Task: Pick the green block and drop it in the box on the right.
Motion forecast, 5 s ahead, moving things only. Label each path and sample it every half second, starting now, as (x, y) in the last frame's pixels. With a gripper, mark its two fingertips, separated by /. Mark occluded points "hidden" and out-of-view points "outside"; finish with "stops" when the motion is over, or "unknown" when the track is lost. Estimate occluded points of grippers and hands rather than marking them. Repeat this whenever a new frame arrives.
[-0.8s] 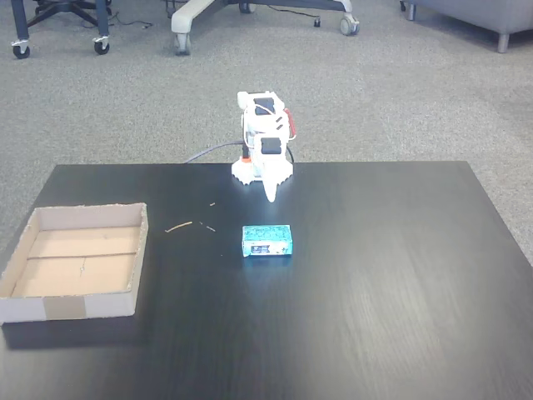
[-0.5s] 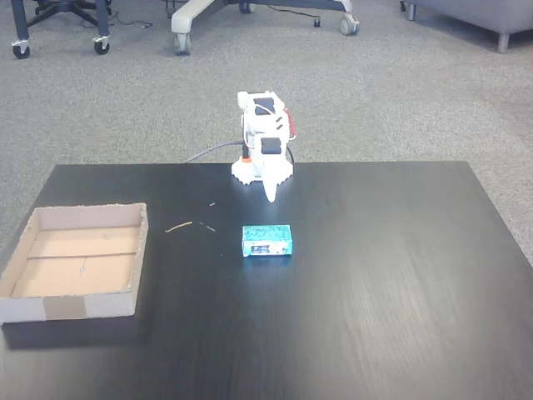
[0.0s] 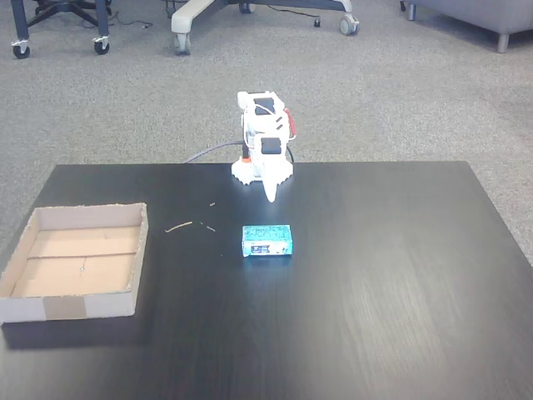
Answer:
small teal-green block: (267, 240) (267, 240) (267, 239) (249, 216) (160, 147) (90, 218) (84, 246) stops
white robot gripper: (272, 201)/(271, 199) (261, 224)/(259, 214) (255, 243)/(251, 226) (241, 227)/(239, 212) (142, 148)/(162, 150) (83, 194)/(105, 200) (139, 154)/(159, 174) (257, 200)/(257, 198) (269, 204)/(269, 201) (272, 203)/(271, 200) (274, 202)/(273, 199)

